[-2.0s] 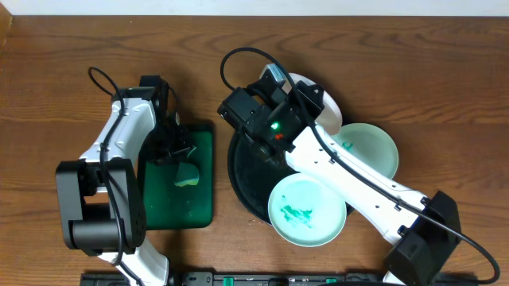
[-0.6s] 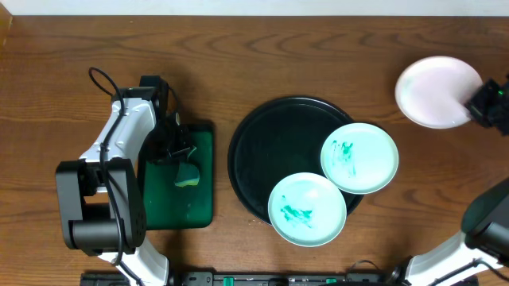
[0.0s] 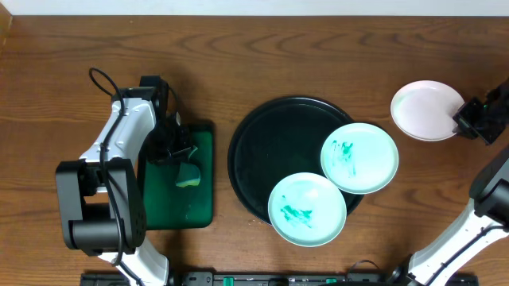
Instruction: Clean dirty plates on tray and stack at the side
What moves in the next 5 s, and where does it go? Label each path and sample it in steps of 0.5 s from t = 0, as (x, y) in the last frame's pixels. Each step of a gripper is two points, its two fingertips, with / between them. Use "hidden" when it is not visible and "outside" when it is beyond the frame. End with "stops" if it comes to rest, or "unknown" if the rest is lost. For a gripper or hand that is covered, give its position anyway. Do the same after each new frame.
mint green plate: (360, 158) (360, 158) (360, 158) (360, 158) (355, 154) (350, 150) (328, 139) (291, 139) (287, 143) stops
green and yellow sponge: (188, 167) (188, 166) (189, 166) (190, 165) (190, 165) (190, 165) (190, 165) (190, 163) (184, 159) (179, 162) (193, 151)
robot's left gripper: (184, 161)/(186, 160) (185, 161)/(187, 160) (185, 161)/(187, 160) (187, 160)/(189, 159) (187, 159)/(189, 159) (187, 159)/(189, 159) (187, 159)/(189, 159) (187, 159)/(189, 159) (182, 147)/(184, 147) (176, 154)/(178, 153) (176, 140)/(178, 140)
robot's right gripper: (457, 130)/(457, 130) (451, 131)/(460, 138) (459, 92)/(476, 103) (399, 132)/(417, 139) (383, 151)/(400, 158) (385, 162)/(385, 162) (362, 142)/(362, 142) (320, 142)/(320, 142) (319, 144)/(319, 144) stops

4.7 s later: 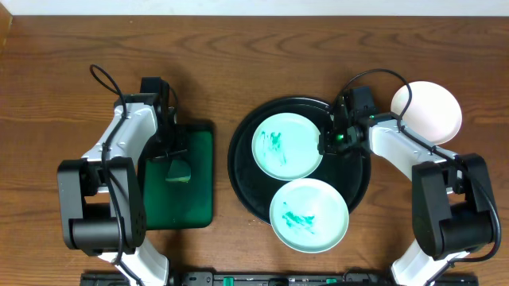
pale mint plate: (309, 215) (309, 216) (309, 216) (309, 216) (309, 218) (308, 219) (302, 221) (299, 221) (300, 221) (301, 221) (307, 218)
green and yellow sponge: (178, 164) (203, 142) (253, 134) (295, 140) (288, 152) (270, 157) (266, 152) (280, 145) (288, 140) (284, 139) (264, 145)
robot's left gripper: (176, 156)/(177, 156) (184, 131)/(186, 131) (270, 123)/(272, 123) (296, 138)/(297, 137) (285, 155)/(287, 154) (261, 151)/(263, 151) (261, 143)/(262, 143) (290, 131)/(292, 132) (302, 127)/(304, 127) (274, 136)/(276, 135) (250, 143)/(252, 143)

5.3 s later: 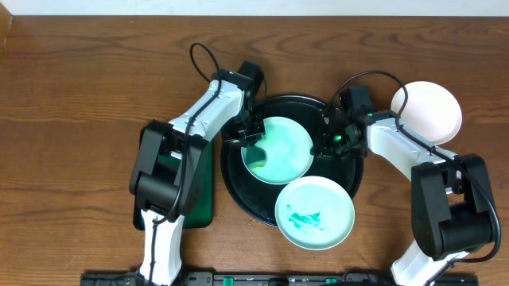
mint green plate: (278, 150) (286, 146) (287, 145) (287, 145) (288, 146) (286, 146) (284, 147) (284, 147) (284, 147) (282, 143) (281, 141)
pale mint plate: (314, 213) (299, 216) (304, 215) (308, 214) (309, 215) (310, 215) (311, 215) (311, 215) (311, 215) (293, 214) (285, 212)
green and yellow sponge: (255, 150) (269, 141) (269, 139) (264, 135) (250, 127) (254, 129) (272, 137) (289, 146) (273, 148) (260, 140) (260, 136)
robot's left gripper: (249, 145)/(251, 145) (275, 133)/(276, 133) (271, 130)/(273, 130) (260, 122)/(262, 121) (248, 115)/(250, 115) (250, 116)/(252, 116) (277, 133)/(279, 132) (303, 140)/(305, 140) (270, 144)/(272, 144) (259, 130)/(261, 130) (257, 128)/(259, 127)
robot's right gripper: (313, 152)/(313, 152) (318, 155)/(318, 155) (319, 153)/(319, 153) (320, 151)/(320, 151) (301, 147)/(324, 151) (313, 141)/(314, 142) (314, 141)/(314, 141) (314, 142)/(314, 142) (314, 142)/(314, 142) stops

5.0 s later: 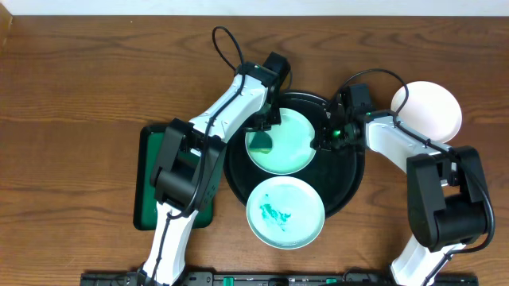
mint green plate: (281, 141) (281, 141) (281, 138) (282, 135) (273, 137) (252, 144) (261, 138) (297, 124) (322, 111) (331, 107) (337, 107)
pale mint plate: (285, 212) (285, 212) (287, 220) (289, 229) (290, 234) stops
green and yellow sponge: (260, 136) (254, 133) (224, 140) (194, 147) (174, 154) (158, 142) (142, 127) stops
robot's left gripper: (257, 128)/(259, 127) (248, 124)/(250, 124) (174, 130)/(176, 129) (173, 122)/(175, 122) (170, 148)/(172, 147) (162, 141)/(164, 140) (130, 111)/(132, 110) (130, 115)/(132, 115) stops
robot's right gripper: (312, 146)/(312, 146) (312, 146)/(312, 146) (314, 148)/(314, 148) (318, 125)/(318, 125) (306, 123)/(306, 123) (284, 125)/(284, 125) (294, 125)/(294, 125) (337, 121)/(337, 121) (359, 94)/(359, 94) (355, 99)/(355, 99) (349, 91)/(349, 91)

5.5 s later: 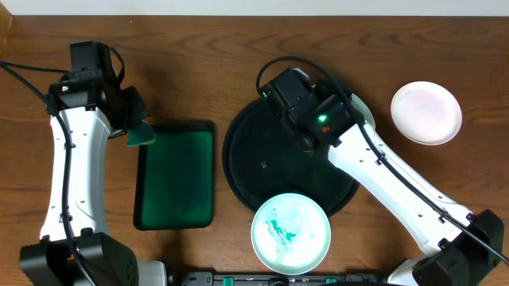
mint green plate: (344, 106) (348, 106) (317, 105) (340, 106) (405, 110) (424, 108) stops
robot's right gripper: (345, 89)/(345, 89) (348, 81)/(348, 81) (321, 99)/(321, 99) (402, 88)/(402, 88) (436, 126)/(436, 126) (454, 128)/(454, 128) (450, 117)/(462, 132) (442, 82)/(453, 91) (340, 98)/(371, 100) (327, 117)/(362, 117) (326, 122)/(355, 119)

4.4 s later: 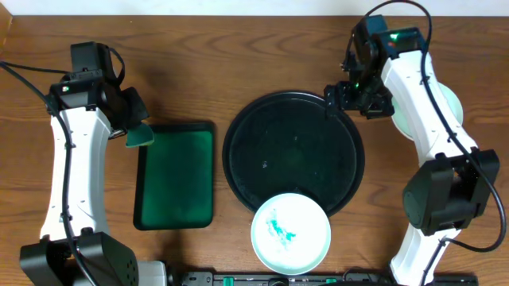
pale mint plate: (290, 234) (290, 234) (290, 234) (290, 234) (286, 228) (284, 206) (297, 165) (296, 165) stops
green and yellow sponge: (140, 130) (140, 130) (140, 130) (140, 130) (140, 130) (142, 131) (146, 133) (165, 151) (183, 170) (233, 153) (287, 157)
robot's left gripper: (130, 117)/(132, 117) (130, 117)/(132, 116) (130, 117)/(132, 116) (130, 117)/(132, 116) (130, 118)/(132, 117) (130, 118)/(132, 117) (140, 119)/(142, 119) (173, 143)/(175, 143) (184, 166)/(185, 165) (233, 146)/(235, 146) (294, 151)/(296, 150)
robot's right gripper: (327, 117)/(366, 117) (328, 121)/(356, 119) (314, 156)/(349, 148) (305, 212)/(336, 208) (316, 216)/(316, 216) (319, 201)/(319, 201) (331, 170)/(331, 170) (326, 164)/(326, 164) stops

